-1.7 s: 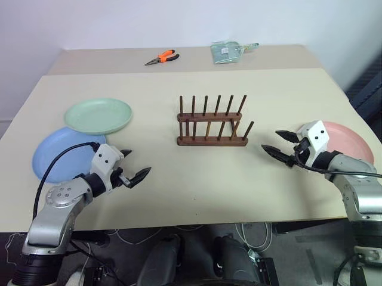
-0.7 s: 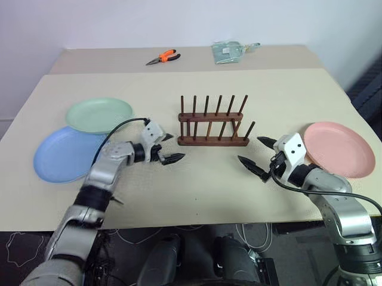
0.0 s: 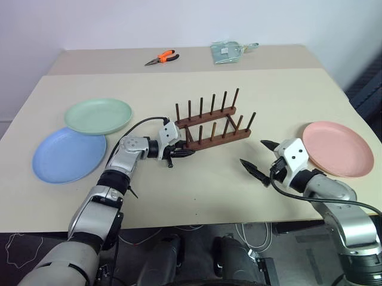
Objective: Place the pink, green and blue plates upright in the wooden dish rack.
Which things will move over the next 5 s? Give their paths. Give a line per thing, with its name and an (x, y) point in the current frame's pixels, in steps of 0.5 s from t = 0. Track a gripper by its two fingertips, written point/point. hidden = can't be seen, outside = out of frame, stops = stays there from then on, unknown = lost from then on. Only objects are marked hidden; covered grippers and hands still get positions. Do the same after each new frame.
wooden dish rack: (215, 123) (221, 136) (227, 150) (223, 134) (223, 126) stops
pink plate: (338, 149) (339, 150) (340, 150) (336, 149) (337, 148) (340, 147) (324, 109) (283, 62) (260, 79) (258, 94) (258, 103)
left gripper: (189, 142)/(196, 151) (185, 161)/(189, 167) (181, 179)/(182, 182) (195, 158)/(197, 160) (193, 151)/(195, 153) (200, 153)/(202, 155) (204, 154)/(205, 156) (200, 155)/(202, 156) (199, 156)/(202, 158) (194, 151)/(199, 157) (137, 133)/(146, 132)
right gripper: (260, 141)/(239, 159) (261, 157)/(250, 168) (263, 174)/(261, 177) (249, 156)/(247, 158) (274, 144)/(261, 156) (298, 148)/(290, 158) (303, 118)/(299, 123) (280, 70)/(275, 72) (269, 72)/(264, 74) (291, 58)/(276, 63) (269, 59)/(250, 78)

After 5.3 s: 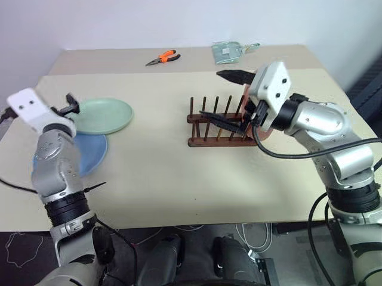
wooden dish rack: (223, 125) (223, 125) (221, 125) (219, 125) (219, 125) (219, 125) (217, 125) stops
pink plate: (260, 103) (260, 103) (258, 103) (255, 103) (255, 103) (255, 103) (254, 102) stops
green plate: (99, 116) (98, 116) (144, 90) (189, 64) (202, 56) (215, 39) (221, 72) (223, 101) (224, 104) stops
blue plate: (70, 154) (69, 153) (67, 154) (64, 155) (64, 155) (65, 155) (63, 157) stops
left gripper: (55, 111)/(69, 95) (82, 125)/(84, 132) (116, 95)/(117, 100) (149, 65)/(151, 69) (128, 80)/(139, 84) (98, 97)/(121, 102) (164, 133)/(178, 144) (173, 142)/(186, 155) (173, 143)/(186, 156) (79, 123)/(109, 121) (31, 176)/(37, 187)
right gripper: (216, 73)/(199, 111) (212, 83)/(196, 119) (200, 88)/(190, 120) (188, 92)/(184, 121) (200, 87)/(194, 99) (216, 70)/(204, 75) (223, 79)/(215, 80) (227, 91)/(217, 92) (237, 65)/(215, 77) (184, 61)/(172, 107) (164, 103)/(160, 141)

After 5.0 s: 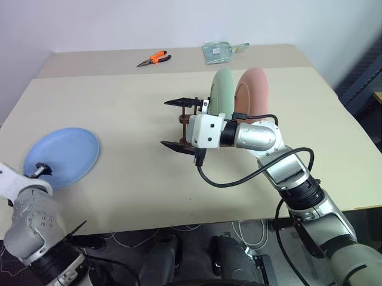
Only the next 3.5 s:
blue plate: (61, 159) (87, 134) (119, 103) (152, 71) (162, 77) (175, 82) (188, 87) (186, 104)
left gripper: (31, 176)/(37, 187) (56, 146)/(61, 151) (87, 103)/(91, 104) (117, 60)/(121, 57) (117, 82)/(138, 84) (130, 110)/(151, 117) (142, 138)/(164, 151) (145, 139)/(167, 154)
right gripper: (164, 103)/(160, 141) (163, 106)/(162, 135) (161, 106)/(161, 123) (159, 107)/(161, 112) (167, 104)/(166, 108) (177, 100)/(173, 103) (187, 97)/(179, 98) (193, 98)/(171, 104)

